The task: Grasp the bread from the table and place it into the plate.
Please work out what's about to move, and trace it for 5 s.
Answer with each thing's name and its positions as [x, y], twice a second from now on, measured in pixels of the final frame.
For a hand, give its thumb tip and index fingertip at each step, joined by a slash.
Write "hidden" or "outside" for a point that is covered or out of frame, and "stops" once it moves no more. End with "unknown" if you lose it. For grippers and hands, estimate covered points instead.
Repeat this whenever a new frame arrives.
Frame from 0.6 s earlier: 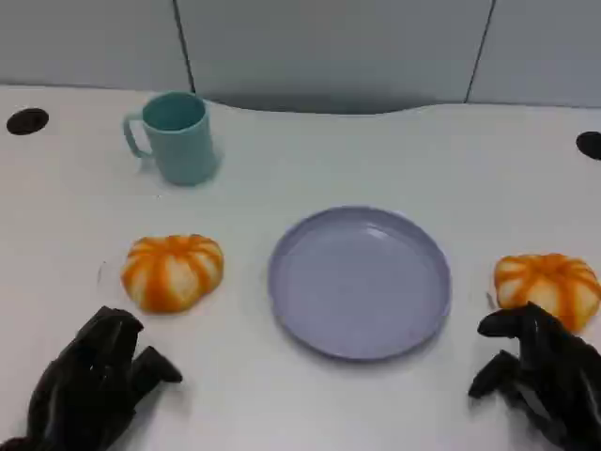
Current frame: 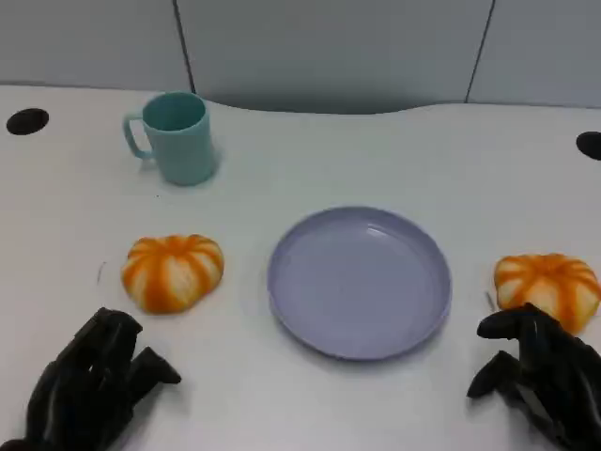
orange-striped bread bun: [173, 272] [173, 272] [173, 272] [173, 272] [174, 272] [179, 270] [188, 246] [255, 206] [329, 230] [341, 255] [340, 264]
left robot hand: [178, 380]/[140, 328] [178, 347]/[166, 282] [177, 315]/[193, 237] [179, 290]/[213, 208] [189, 295]/[211, 241] [194, 299]/[211, 246] [213, 260]/[210, 215] [280, 222]/[272, 171] [339, 252]/[355, 213] [333, 264]/[358, 218] [312, 252]/[333, 179]
right robot hand: [470, 395]/[479, 331] [464, 395]/[472, 331] [459, 395]/[465, 331] [455, 394]/[461, 331] [457, 393]/[465, 329] [458, 392]/[468, 328] [458, 393]/[467, 329] [457, 392]/[465, 328] [454, 392]/[461, 329] stops

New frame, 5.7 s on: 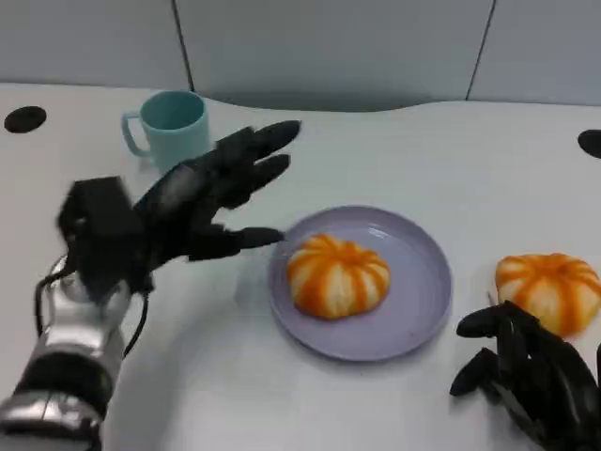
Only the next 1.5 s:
left robot hand: [282, 236]/[299, 125] [250, 288]/[257, 197] [219, 340]/[216, 269] [193, 381]/[183, 326]
right robot hand: [453, 393]/[458, 331] [461, 393]/[467, 331] [470, 394]/[476, 331] [477, 395]/[483, 331]

